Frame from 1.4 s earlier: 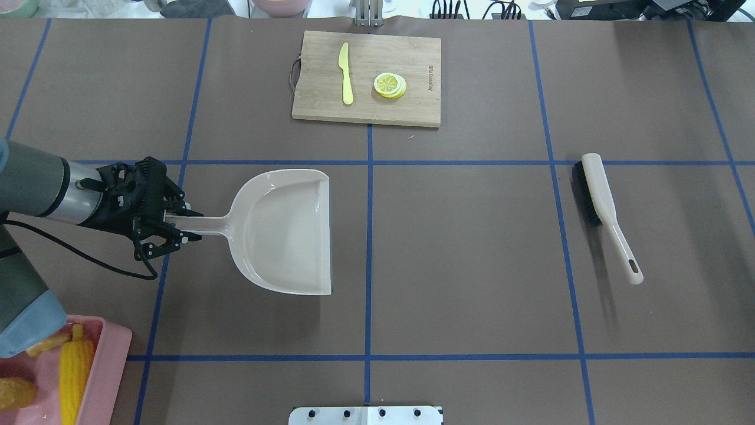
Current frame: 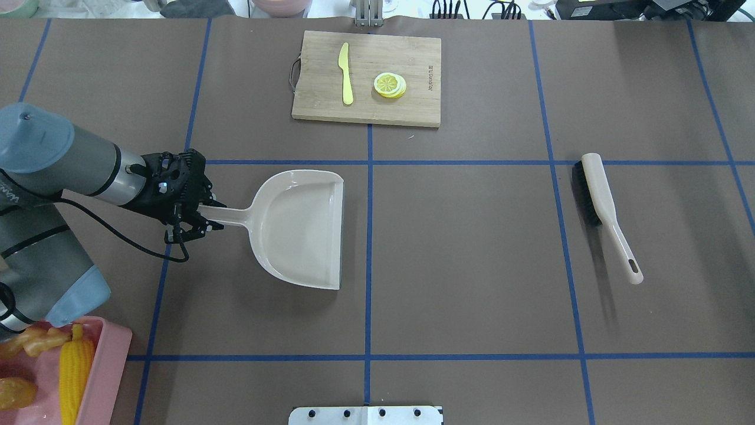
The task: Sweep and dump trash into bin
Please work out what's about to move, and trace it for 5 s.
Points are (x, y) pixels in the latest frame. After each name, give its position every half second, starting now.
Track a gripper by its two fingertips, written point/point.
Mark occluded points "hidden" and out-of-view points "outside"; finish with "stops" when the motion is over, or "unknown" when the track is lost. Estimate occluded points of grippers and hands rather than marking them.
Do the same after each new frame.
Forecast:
robot's left gripper: (226, 211)/(223, 228) (230, 220)/(227, 236) (233, 223)/(230, 239) (234, 219)/(230, 242) (223, 195)/(215, 241) (136, 138)/(138, 187) outside outside outside outside outside

